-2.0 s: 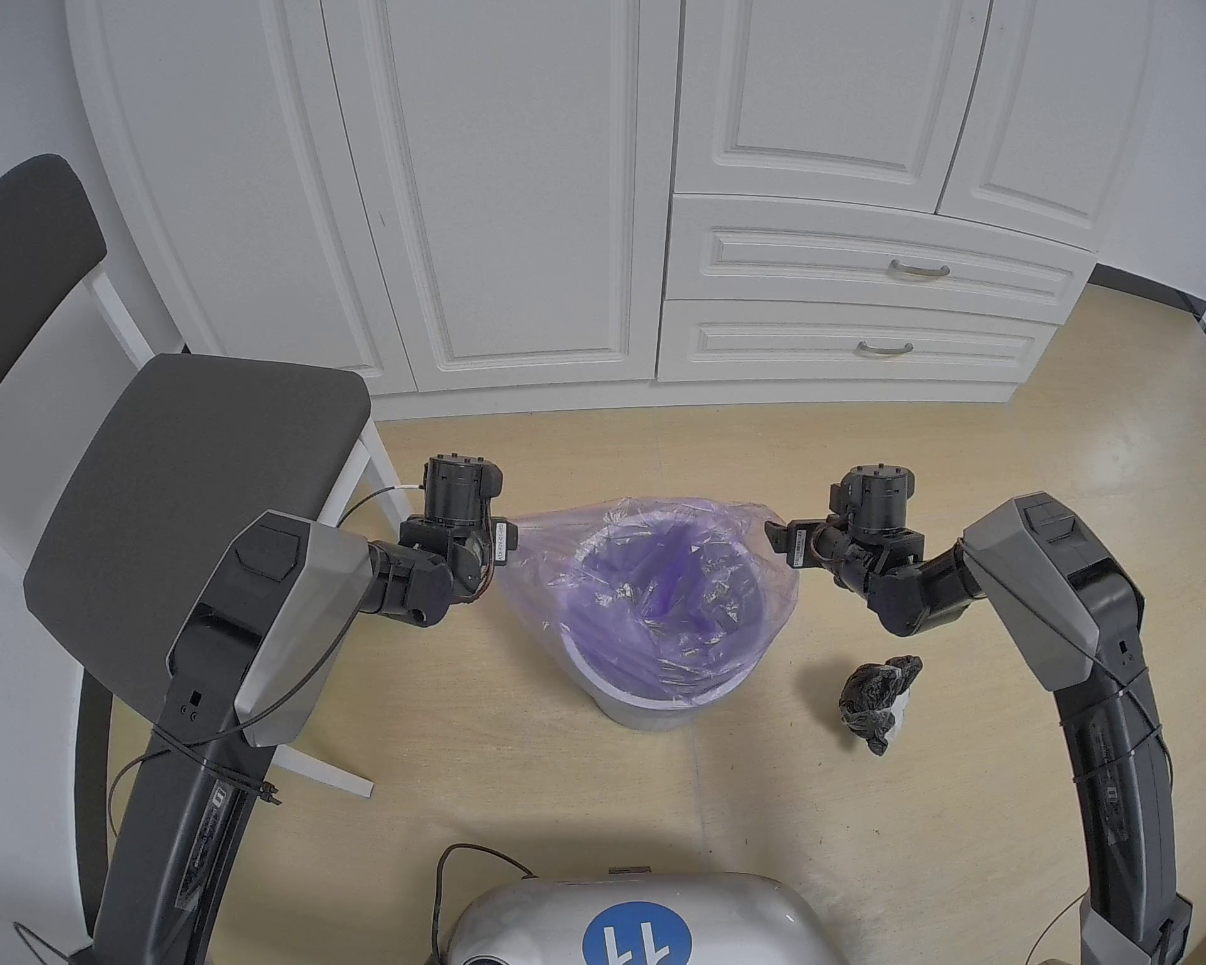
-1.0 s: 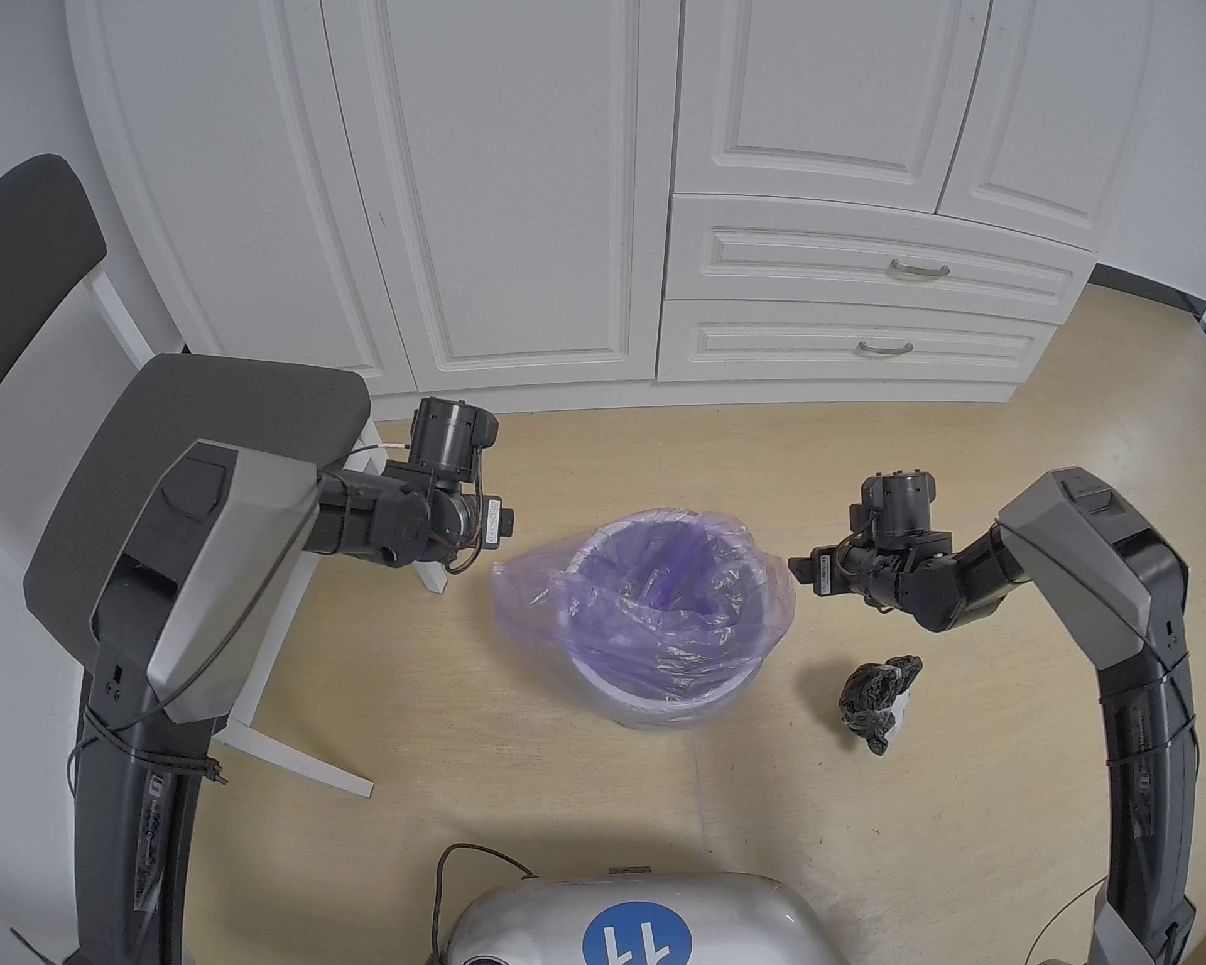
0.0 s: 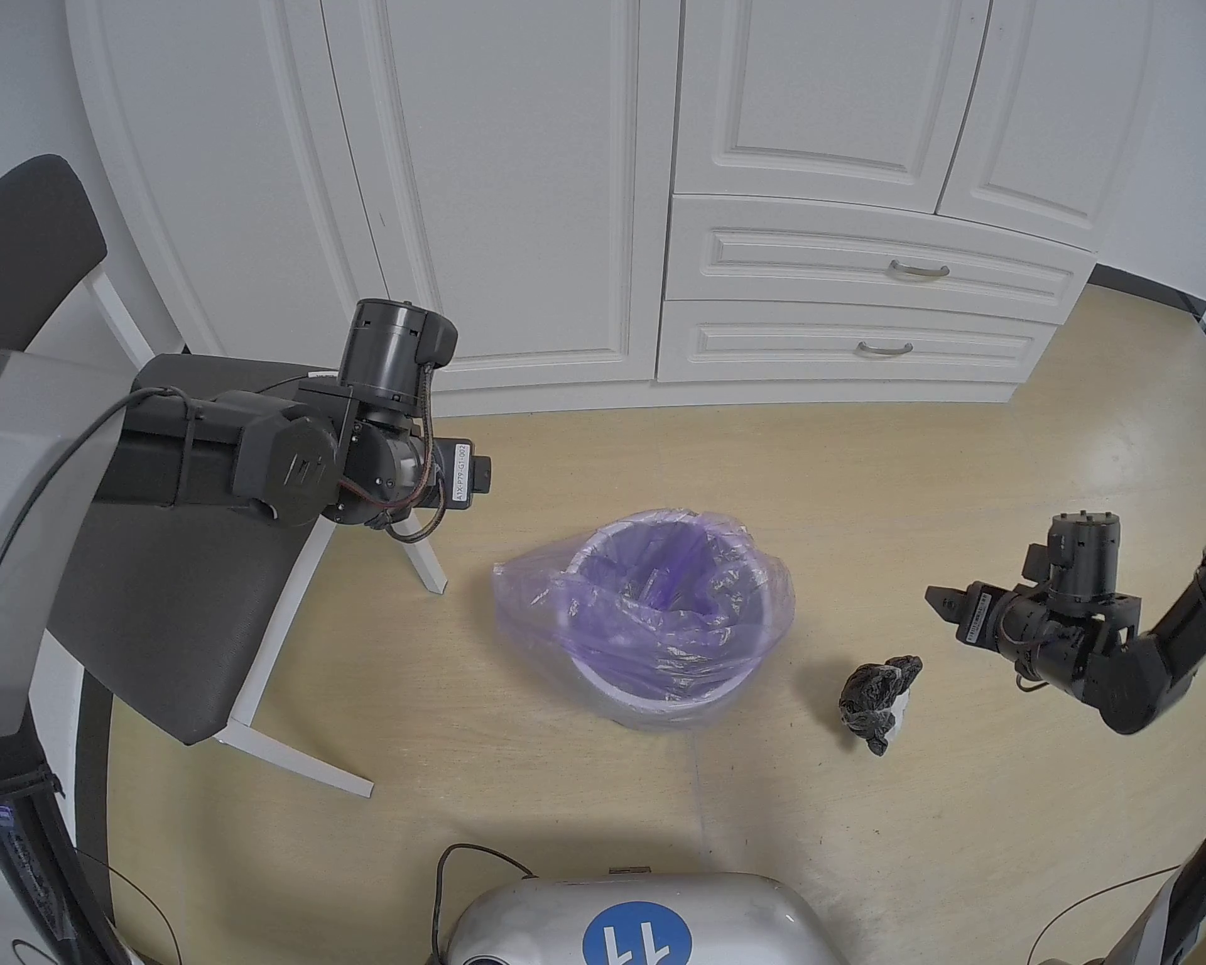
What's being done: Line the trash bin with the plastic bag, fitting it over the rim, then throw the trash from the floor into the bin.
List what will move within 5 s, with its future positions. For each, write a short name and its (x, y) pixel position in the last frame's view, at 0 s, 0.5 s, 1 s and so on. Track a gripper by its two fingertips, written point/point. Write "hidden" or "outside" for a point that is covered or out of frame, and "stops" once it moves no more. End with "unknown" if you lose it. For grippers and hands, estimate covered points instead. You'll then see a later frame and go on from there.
purple plastic bag: (648, 614) (648, 614) (648, 614) (648, 615) (649, 624) (650, 654) stops
robot's left gripper: (374, 474)/(476, 480) (416, 466)/(525, 478) (487, 507)/(586, 519) (517, 558)/(606, 571) (504, 603)/(592, 626) (467, 697)/(559, 732) (474, 644)/(572, 674) (490, 594)/(591, 618) (513, 642)/(613, 674) (521, 686)/(625, 731) (492, 632)/(606, 674)
robot's right gripper: (933, 594)/(1003, 613) (954, 576)/(1037, 580) (1000, 580)/(1086, 568) (998, 593)/(1085, 579) (993, 599)/(1080, 584) (993, 605)/(1080, 588) (994, 608)/(1081, 591) (991, 612)/(1078, 594) (990, 614)/(1077, 597) (988, 620)/(1075, 601) (985, 623)/(1072, 603)

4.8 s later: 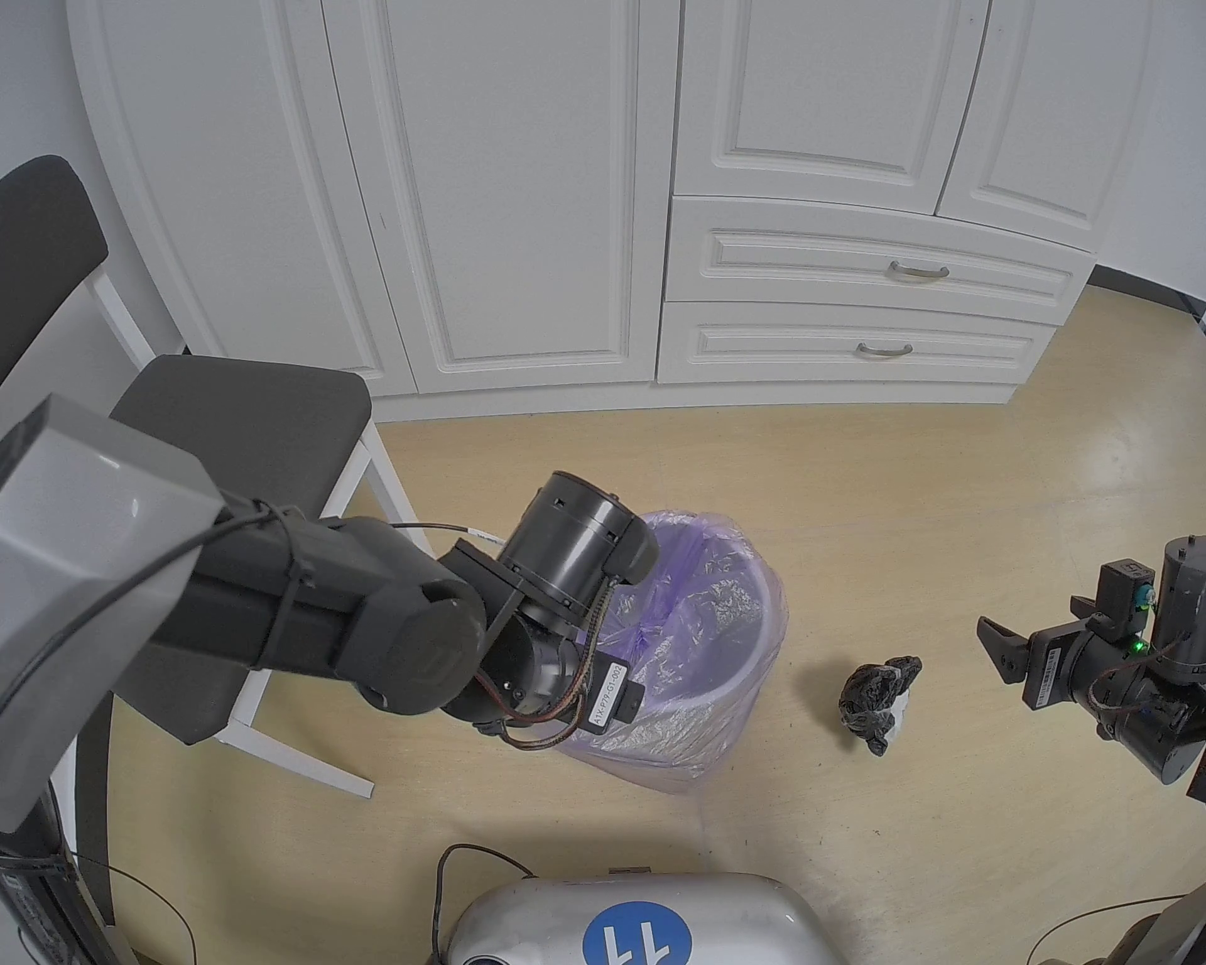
robot's left gripper: (511, 657)/(622, 701) (452, 602)/(578, 631) (370, 508)/(506, 513) (353, 458)/(492, 470) (299, 483)/(430, 491) (217, 478)/(344, 473) (42, 536)/(138, 530) outside/(32, 474) outside/(24, 468) outside/(39, 481) outside/(56, 489)
robot's right gripper: (985, 622)/(1073, 602) (985, 625)/(1072, 604) (983, 630)/(1071, 607) (989, 621)/(1076, 599) (994, 615)/(1081, 594) (990, 609)/(1078, 587) (927, 580)/(1022, 552) (778, 548)/(878, 528) (708, 570)/(804, 577) (685, 614)/(778, 622) (678, 604)/(770, 612)

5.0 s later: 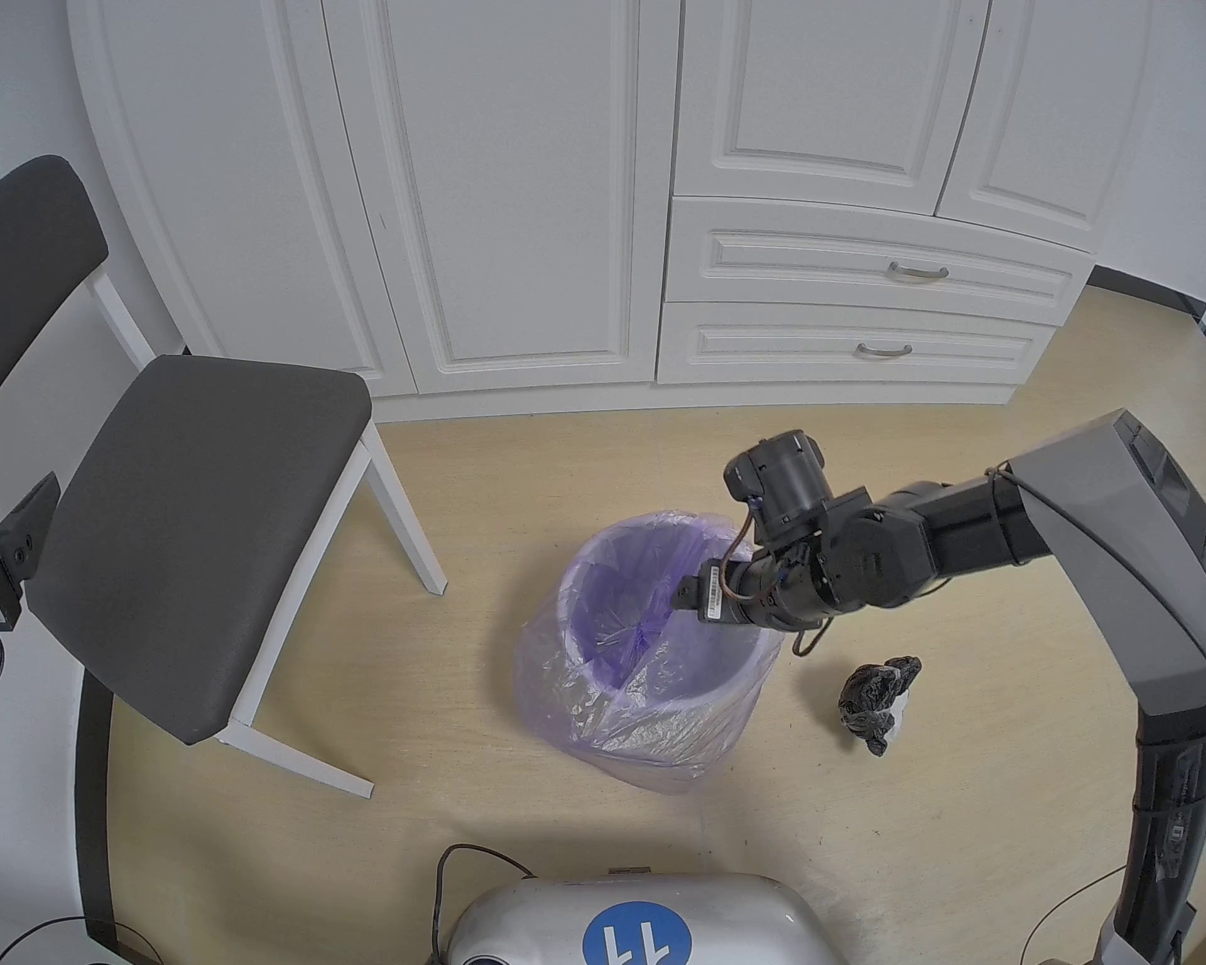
robot's right gripper: (678, 604)/(770, 612) (707, 599)/(794, 602) (721, 562)/(802, 583) (720, 574)/(798, 594) (755, 627)/(839, 632) (763, 627)/(848, 633) (738, 588)/(819, 614) (707, 642)/(791, 658) (723, 701)/(809, 698) (745, 732)/(831, 715) (754, 748)/(838, 725)

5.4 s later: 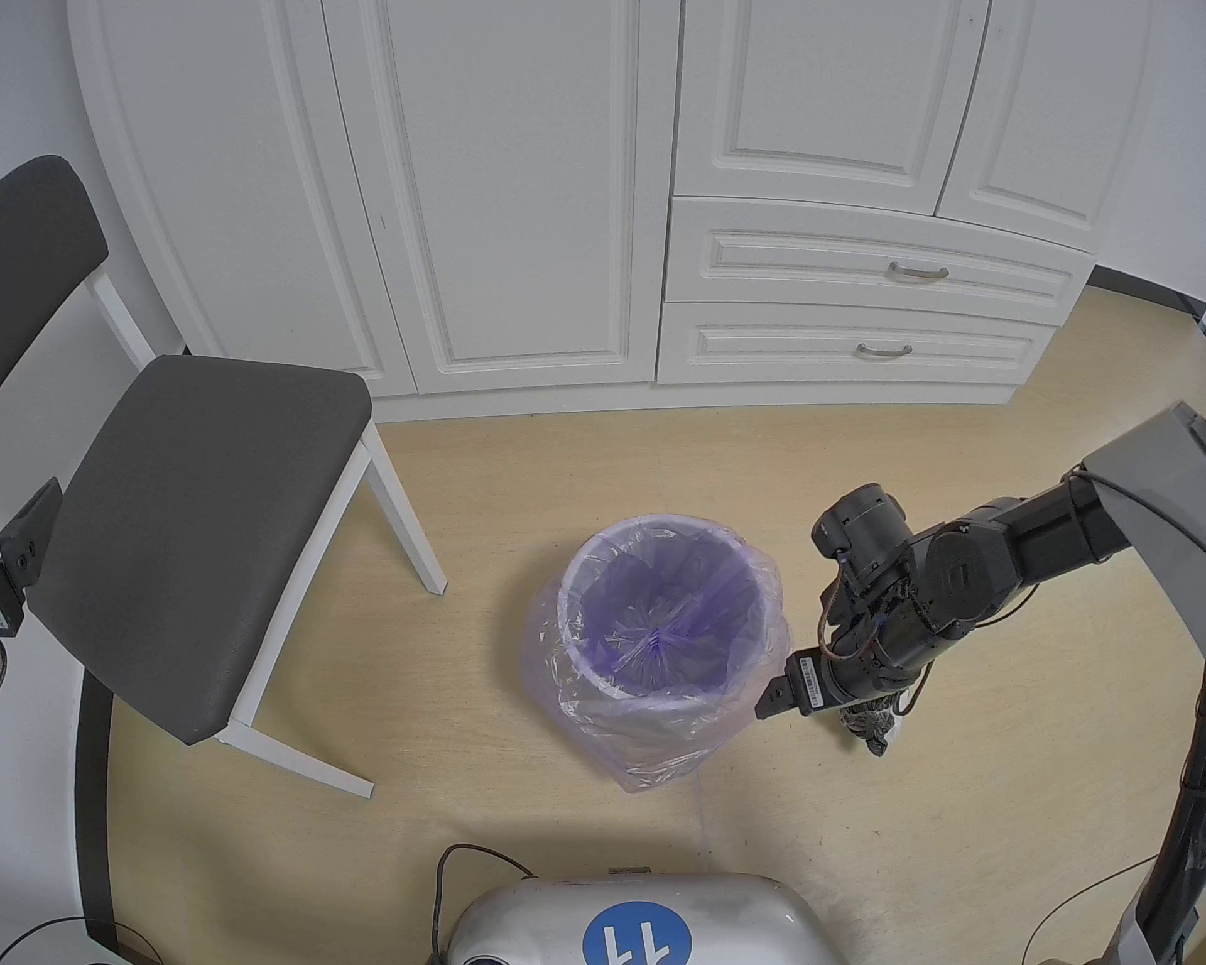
robot's right gripper: (764, 714)/(850, 693) (774, 660)/(859, 649) (751, 646)/(834, 646) (786, 688)/(867, 672) (803, 705)/(881, 680) (773, 653)/(854, 645) (765, 641)/(843, 646) (773, 637)/(849, 646) (715, 647)/(790, 665) (762, 673)/(840, 676) (763, 693)/(841, 689)

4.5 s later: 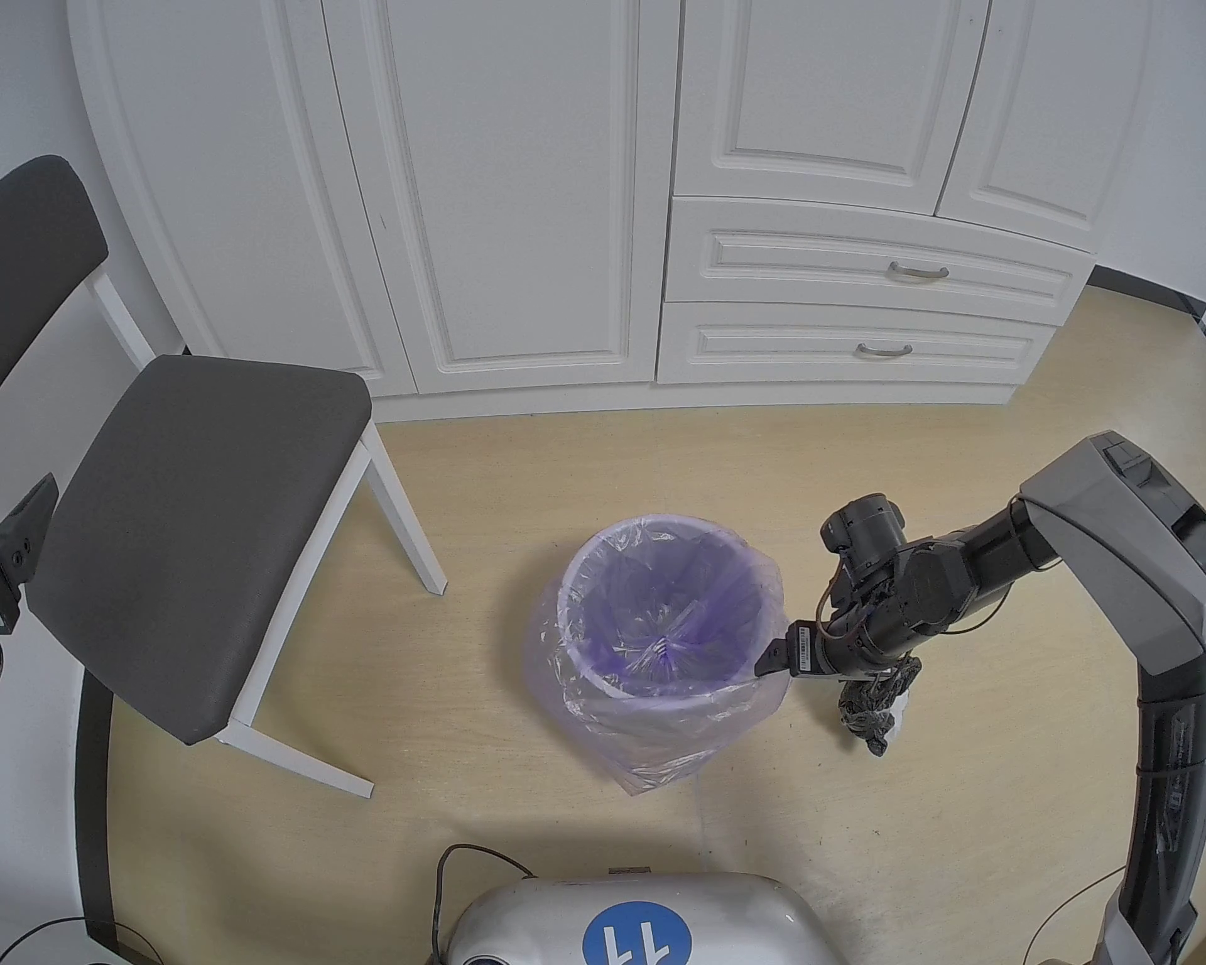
robot's right gripper: (762, 673)/(840, 676) (763, 693)/(841, 689) (753, 706)/(830, 701) (753, 711)/(829, 707) (751, 718)/(827, 713) (760, 695)/(838, 689) (771, 672)/(849, 669) (778, 657)/(856, 657) (789, 647)/(865, 649) (771, 646)/(842, 657) (762, 661)/(829, 674)

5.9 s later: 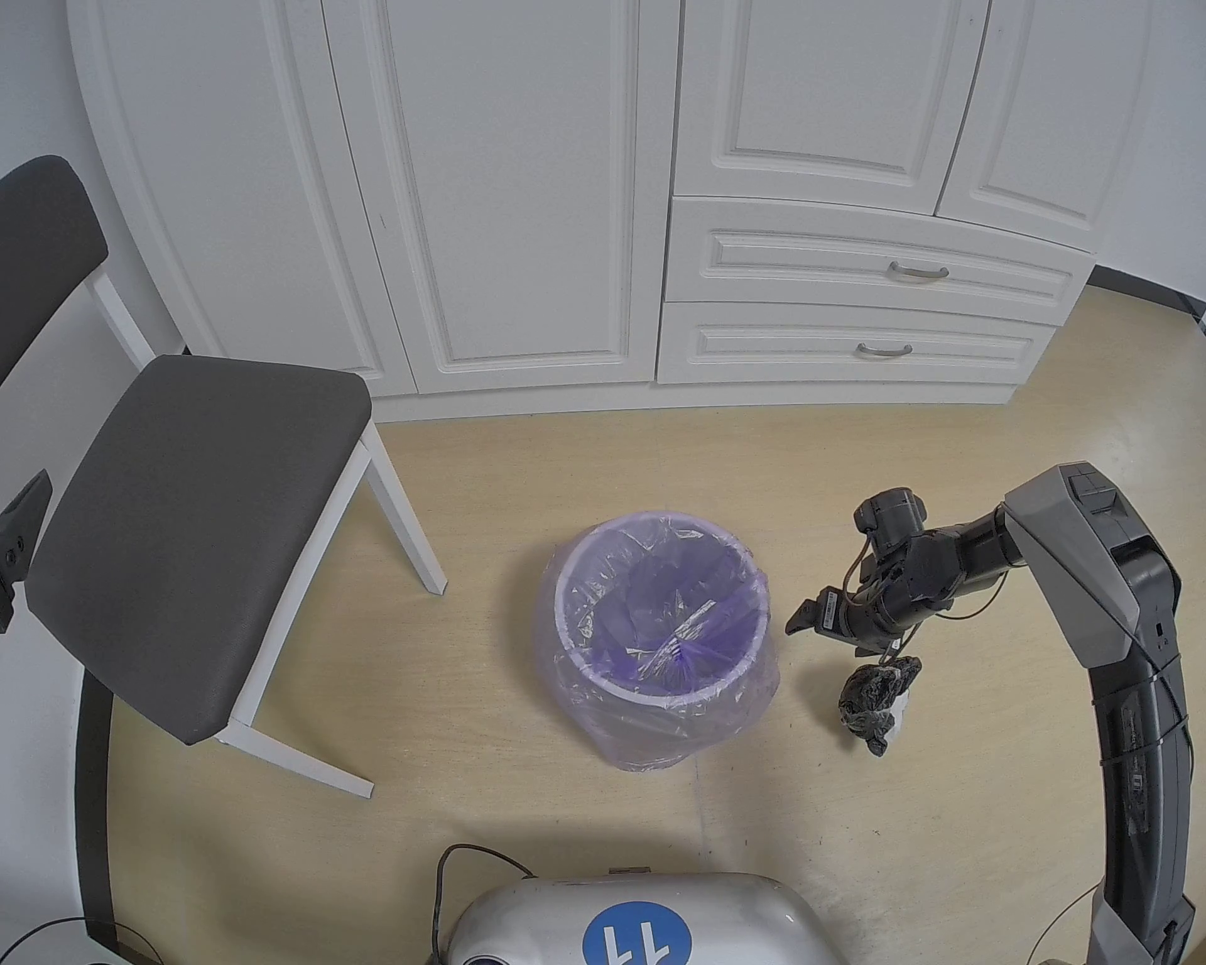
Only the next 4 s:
robot's left gripper: outside/(48, 486) outside/(55, 495) outside/(70, 510) outside/(83, 512) outside/(86, 515) outside/(84, 512) stops
robot's right gripper: (790, 632)/(856, 652) (747, 630)/(814, 654) (777, 616)/(843, 639) (773, 606)/(839, 631) (790, 601)/(854, 628) (794, 676)/(859, 668) (733, 742)/(797, 709) (739, 719)/(804, 691) (748, 718)/(812, 697)

